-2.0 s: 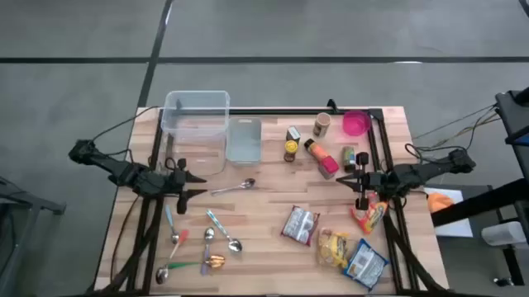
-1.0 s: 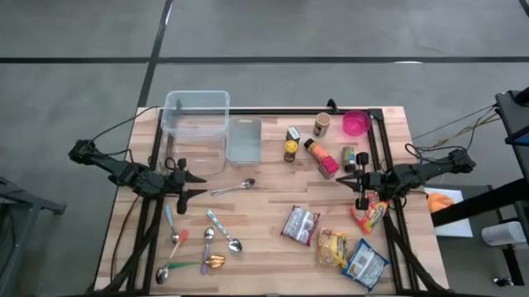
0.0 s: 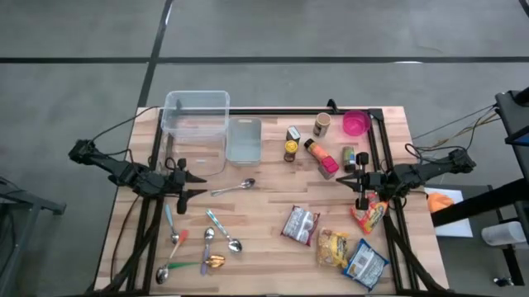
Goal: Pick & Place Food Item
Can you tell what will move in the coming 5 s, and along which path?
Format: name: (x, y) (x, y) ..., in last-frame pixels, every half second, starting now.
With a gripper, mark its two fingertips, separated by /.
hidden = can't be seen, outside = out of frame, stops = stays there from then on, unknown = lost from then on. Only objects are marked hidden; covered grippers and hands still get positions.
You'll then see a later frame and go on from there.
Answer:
robot's right gripper: (335, 180)/(335, 180) (335, 180)/(335, 180) (345, 194)/(345, 194) (383, 196)/(383, 196) (358, 185)/(358, 185) (315, 192)/(315, 192) (293, 208)/(293, 208) (292, 201)/(292, 201) (290, 204)/(292, 202) (289, 209)/(299, 196) (290, 210)/(301, 197)

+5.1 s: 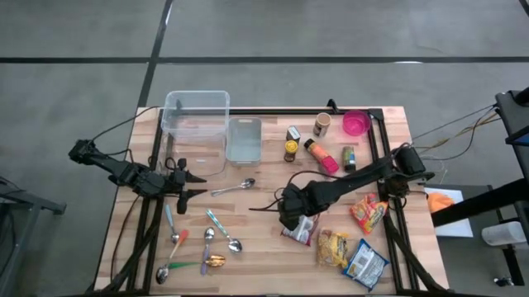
maroon and white snack bag: (300, 225) (301, 226) (304, 224) (306, 223) (304, 220) (300, 213) hidden hidden (246, 160) (233, 141) (228, 120)
robot's right gripper: (290, 213)/(301, 201) (292, 219)/(303, 206) (296, 215)/(301, 209) (298, 211)/(298, 211) (296, 207)/(296, 207) (292, 201)/(292, 200) (284, 193)/(284, 193) (269, 176)/(270, 176) (253, 160)/(253, 159) (231, 136)/(231, 135) (229, 113)/(229, 112)

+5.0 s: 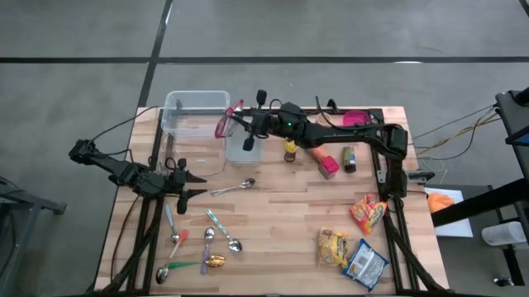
maroon and white snack bag: (228, 120) (224, 111) (239, 111) (243, 119) (244, 122) (244, 123) stops
robot's right gripper: (229, 113)/(229, 112) (224, 105)/(224, 105) (236, 103)/(236, 103) (242, 111)/(242, 111) (243, 116)/(244, 116) (243, 117)/(246, 113) (240, 120)/(244, 111) (239, 119)/(245, 108) (238, 117)/(244, 106) (245, 122)/(251, 111) (267, 139)/(276, 128)

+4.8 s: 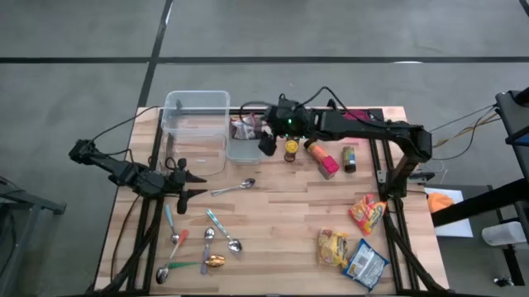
red and orange snack bag: (369, 212) (369, 212) (368, 213) hidden hidden (366, 214) (366, 214) (364, 214) (363, 213) hidden (345, 205)
robot's right gripper: (255, 133)/(261, 121) (284, 154)/(295, 145) (316, 178)/(330, 173) (338, 200)/(352, 201) (355, 196)/(369, 198) (360, 195)/(374, 199) (362, 196)/(375, 200) (361, 198)/(371, 201) (361, 199)/(362, 199) (361, 195)/(361, 195) (353, 191)/(353, 191)

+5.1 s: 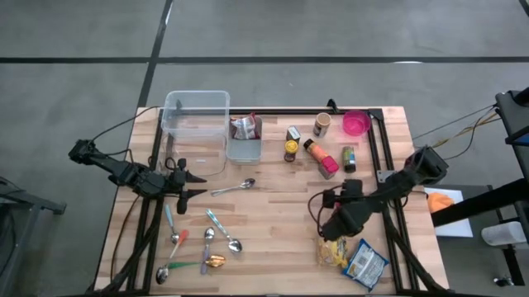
red and orange snack bag: (345, 205) (335, 196) (315, 174) (289, 149) (265, 136) (256, 131) (246, 130) stops
robot's right gripper: (350, 191)/(350, 191) (326, 179)/(326, 179) (307, 163)/(307, 163) (281, 143)/(281, 143) (254, 134)/(254, 134) (250, 132)/(250, 132) (238, 129)/(238, 129) (236, 126)/(236, 125) (239, 128)/(239, 128) stops

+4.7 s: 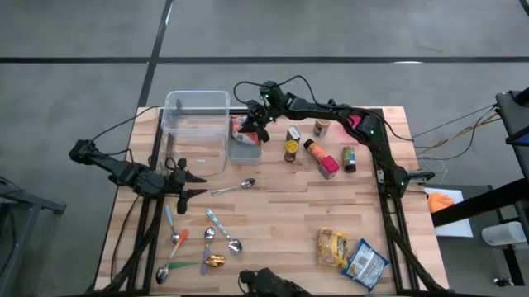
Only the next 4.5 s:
robot's right gripper: (238, 131)/(238, 131) (238, 133)/(238, 129) (240, 125)/(240, 120) (244, 121)/(244, 115) (241, 149)/(239, 142) (238, 149)/(238, 142) (241, 138)/(242, 132) (241, 139)/(242, 132) (244, 138)/(247, 131) (255, 157)/(259, 149)

